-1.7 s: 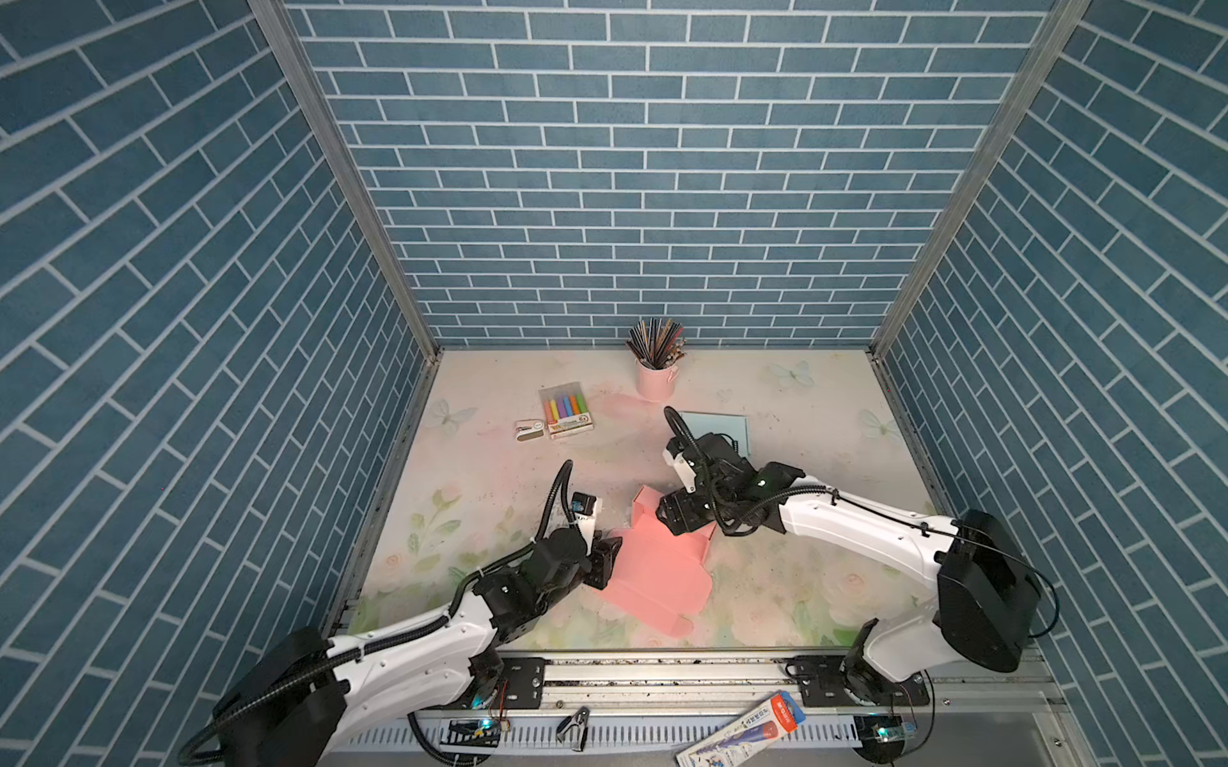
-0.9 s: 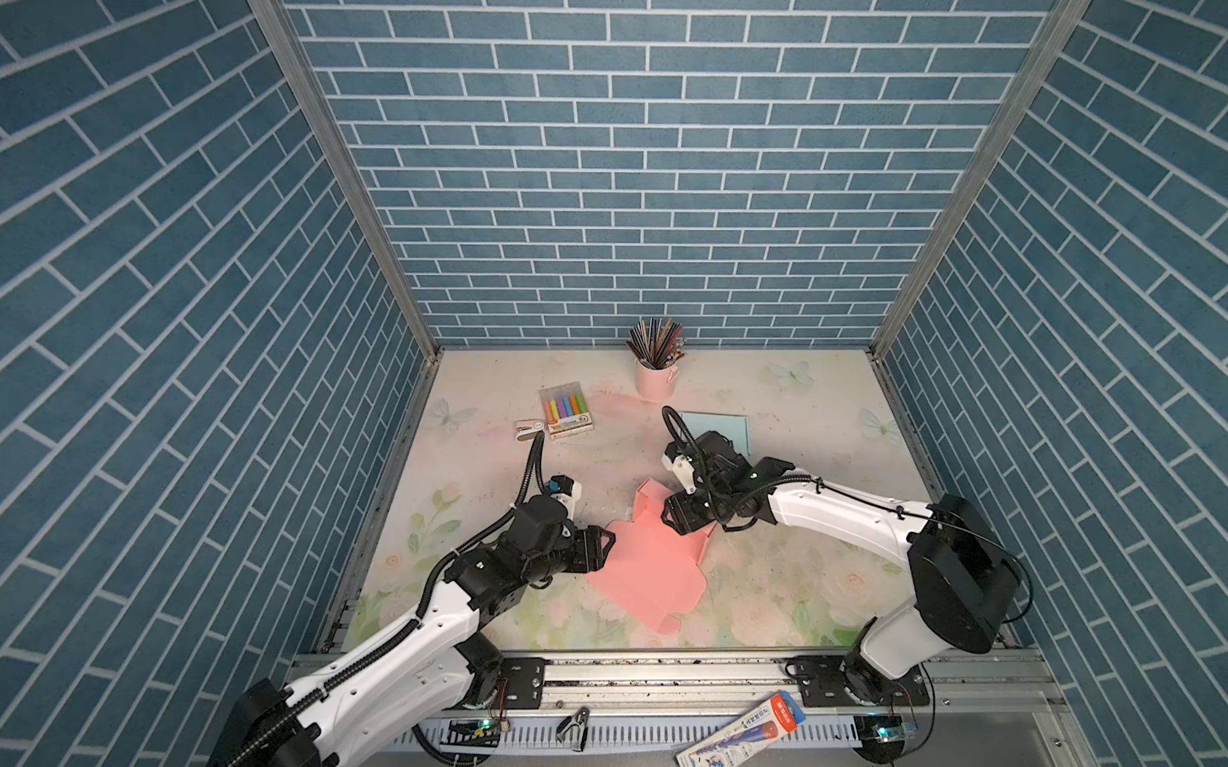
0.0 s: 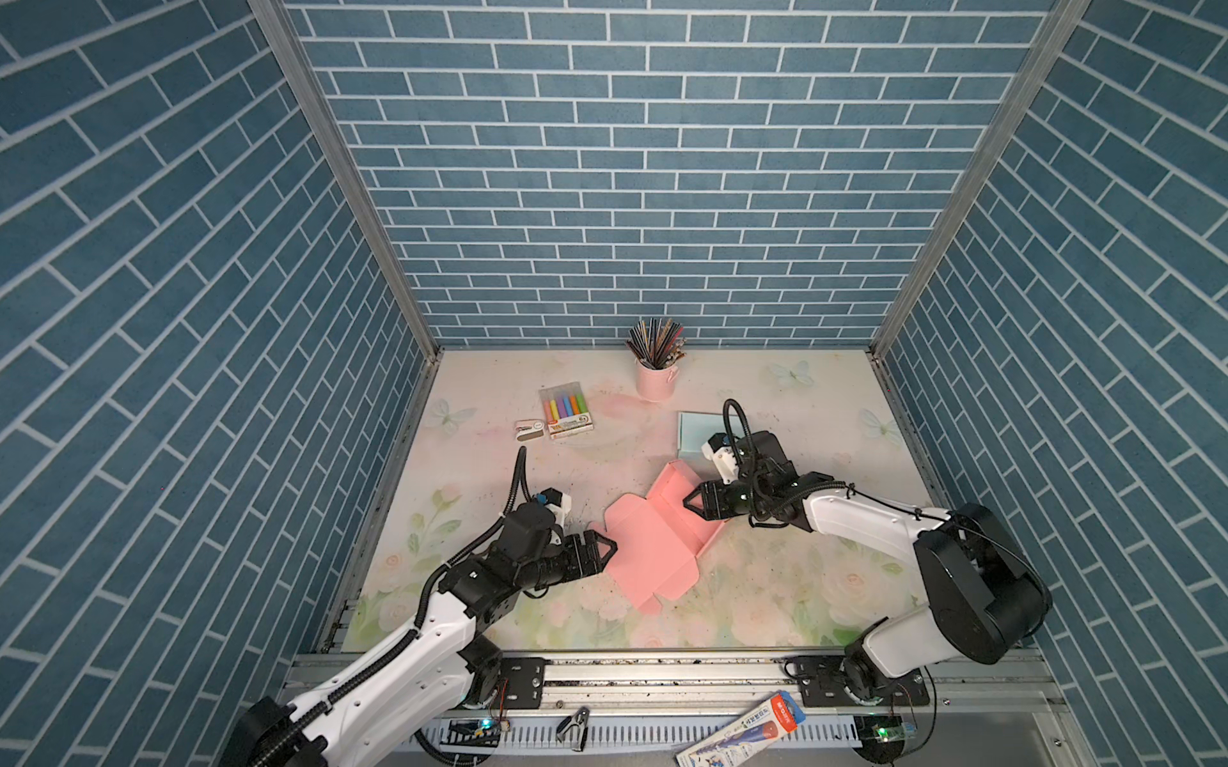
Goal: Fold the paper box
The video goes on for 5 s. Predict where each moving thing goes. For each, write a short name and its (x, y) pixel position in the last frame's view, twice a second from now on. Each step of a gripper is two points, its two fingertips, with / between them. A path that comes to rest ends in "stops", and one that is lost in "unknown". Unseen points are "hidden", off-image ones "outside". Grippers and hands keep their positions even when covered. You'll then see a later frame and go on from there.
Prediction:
pink paper box: (660, 535) (660, 526) (660, 518) (661, 517) (664, 514) (666, 512) (668, 511) (674, 515) stops
robot's left gripper: (585, 557)/(616, 547) (593, 566)/(621, 552) (598, 557)/(625, 543) (602, 546)/(626, 533) (615, 530)/(623, 526) (616, 527)/(619, 525) (619, 520)/(619, 519) (629, 513)/(629, 513) (632, 517)/(633, 517) (634, 509)/(635, 509) (636, 506)/(638, 507)
robot's right gripper: (684, 505)/(703, 501) (695, 524)/(714, 522) (695, 524)/(713, 523) (694, 524)/(713, 522) (695, 524)/(714, 523) (696, 522)/(723, 520) (716, 526)/(749, 525) (719, 483)/(751, 472) (692, 483)/(713, 455) (685, 477)/(701, 446) (684, 491)/(695, 463)

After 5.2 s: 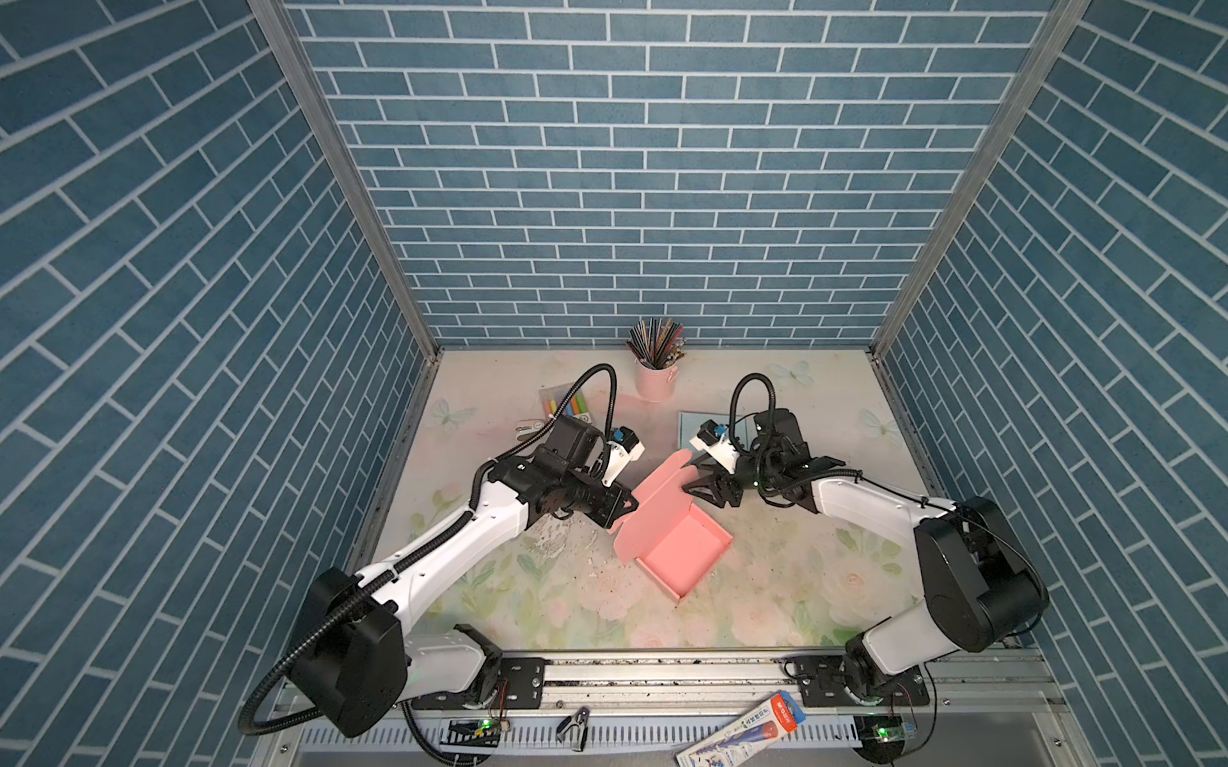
pink paper box: (670, 523) (670, 525) (668, 527) (675, 526) (680, 520) (682, 512) (683, 510) (679, 501) (667, 486) (657, 480) (652, 482)
robot's left gripper: (636, 506)/(637, 506) (632, 505)/(633, 506) (625, 500)/(631, 505) (616, 506)/(642, 520) (626, 499)/(648, 509) (633, 502)/(642, 506) (636, 506)/(637, 507) (634, 494)/(635, 494) (627, 471)/(628, 471) (622, 462)/(623, 462) (616, 470)/(616, 470)
robot's right gripper: (684, 488)/(692, 465) (683, 485)/(686, 477) (684, 484)/(685, 484) (701, 493)/(702, 492) (714, 481)/(714, 481) (717, 479)/(718, 478) (719, 476)/(720, 475) (715, 475)/(716, 474) (702, 466)/(704, 464) (691, 463)/(695, 461) (682, 469)/(687, 465)

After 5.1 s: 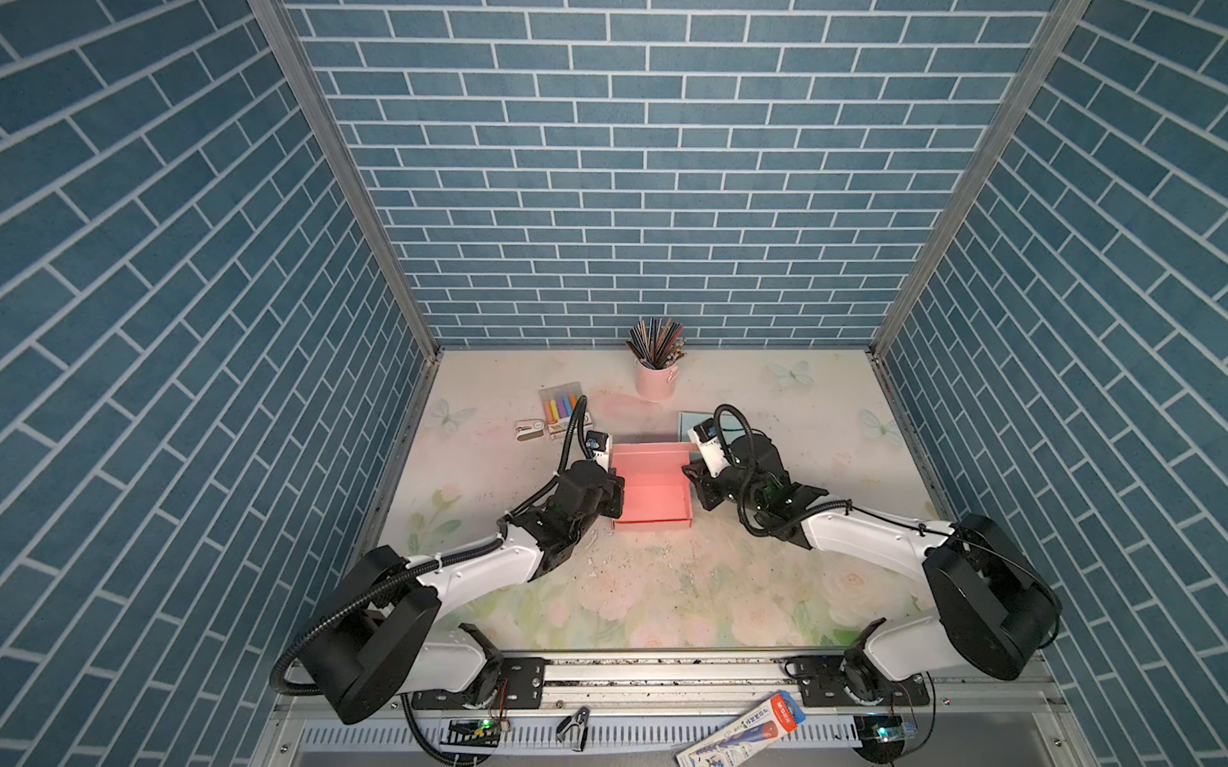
pink paper box: (650, 483) (652, 489) (654, 494) (658, 500) (664, 508) (665, 512) (666, 515) (668, 517) stops
robot's left gripper: (616, 472)/(616, 472) (615, 483)/(615, 483) (619, 487)/(619, 487) (622, 498)/(622, 499) (627, 505)/(627, 505) (629, 508)/(630, 508) (632, 511)/(633, 511) (631, 518)/(636, 519) (617, 528)/(643, 538) (607, 500)/(646, 510) (622, 500)/(645, 503)
robot's right gripper: (681, 470)/(686, 466) (680, 480)/(685, 476) (684, 490)/(690, 486) (688, 500)/(693, 496) (696, 520)/(711, 511) (705, 519)/(722, 505) (682, 468)/(702, 456) (679, 499)/(699, 489) (683, 510)/(702, 501) stops

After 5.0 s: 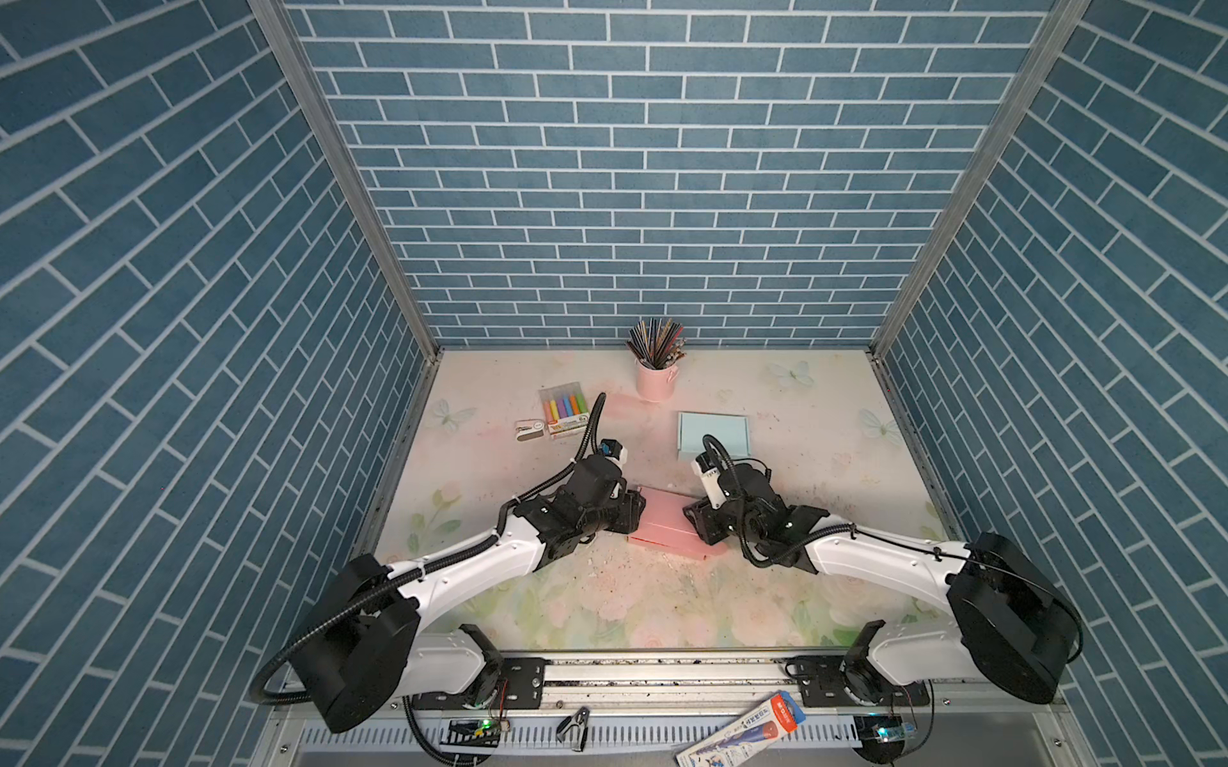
robot's left gripper: (621, 499)/(644, 502) (628, 513)/(648, 516) (628, 519)/(646, 521) (630, 521)/(646, 523) (630, 523)/(643, 525) (629, 523)/(642, 525) (617, 519)/(641, 522) (617, 531)/(642, 536) (626, 543)/(650, 547) (630, 550)/(655, 554) (634, 552)/(657, 556)
robot's right gripper: (684, 511)/(702, 502) (684, 513)/(702, 504) (696, 519)/(716, 512) (707, 526)/(727, 527) (695, 526)/(713, 527) (688, 514)/(705, 514) (697, 511)/(723, 510) (689, 540)/(717, 535) (688, 549)/(716, 544) stops

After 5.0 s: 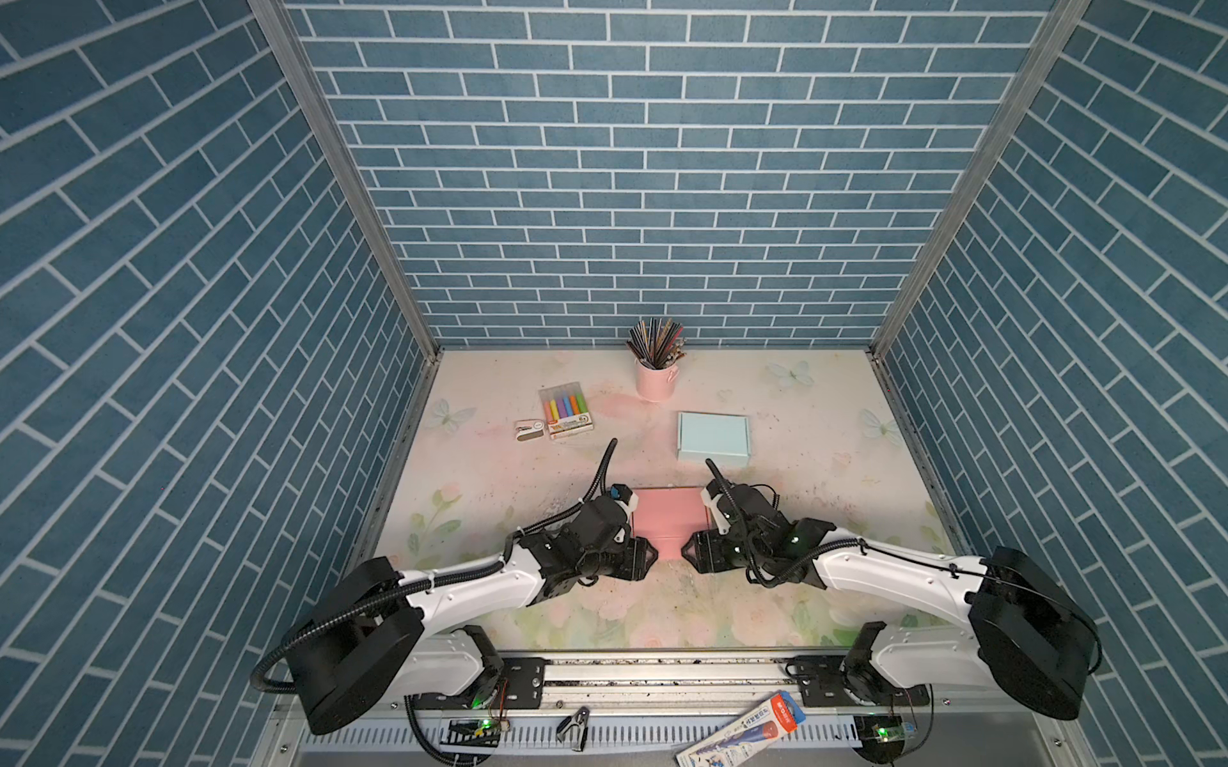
robot's left gripper: (634, 552)/(657, 556) (635, 551)/(655, 554) (635, 552)/(655, 555) (635, 551)/(654, 554) (624, 543)/(647, 546) (625, 538)/(647, 541) (634, 548)/(655, 551) (635, 548)/(654, 551) (635, 547)/(652, 550) (631, 542)/(652, 545) (617, 508)/(642, 510)

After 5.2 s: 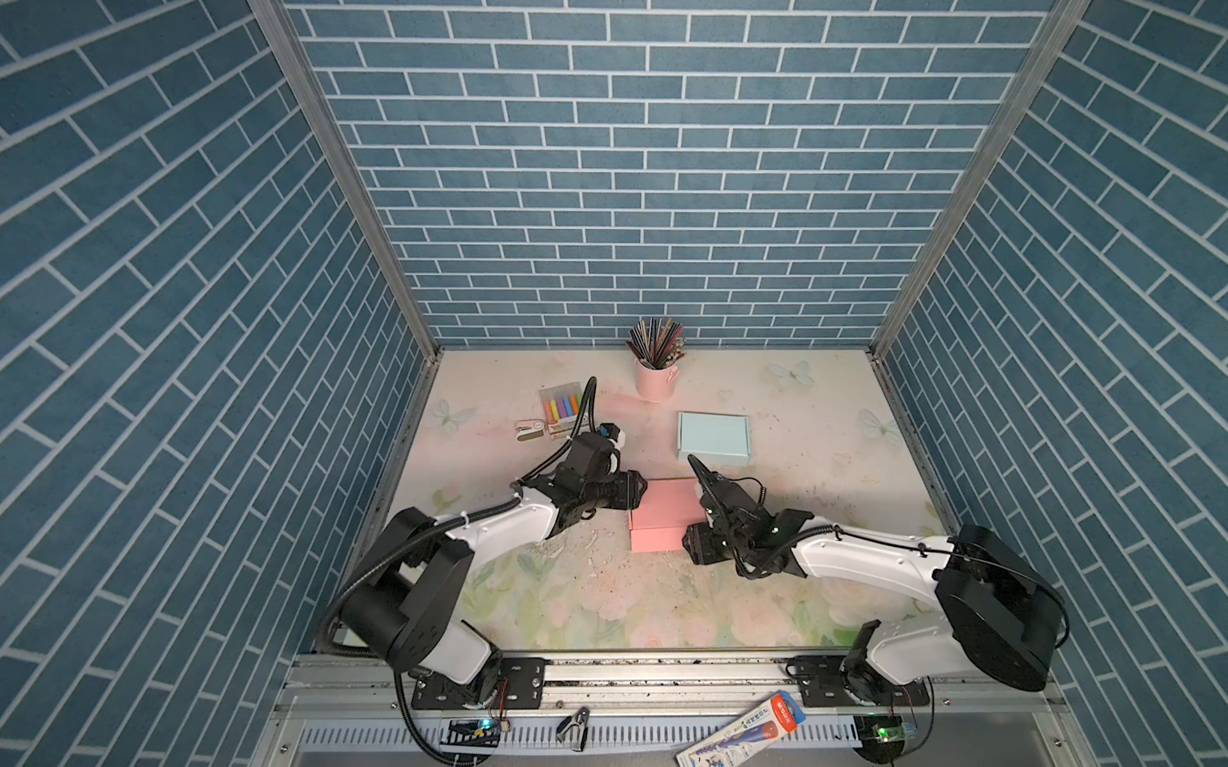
robot's left gripper: (621, 483)/(646, 485) (628, 479)/(653, 482) (629, 477)/(653, 480) (629, 477)/(652, 480) (626, 494)/(648, 497) (611, 505)/(637, 507) (633, 472)/(658, 476) (639, 492)/(662, 496) (643, 512)/(665, 517) (640, 541)/(662, 546) (638, 546)/(660, 551)
robot's right gripper: (684, 541)/(709, 536) (684, 536)/(709, 531) (686, 533)/(710, 526) (690, 525)/(713, 514) (698, 529)/(723, 519) (714, 533)/(739, 526) (703, 532)/(720, 528) (700, 541)/(714, 538) stops

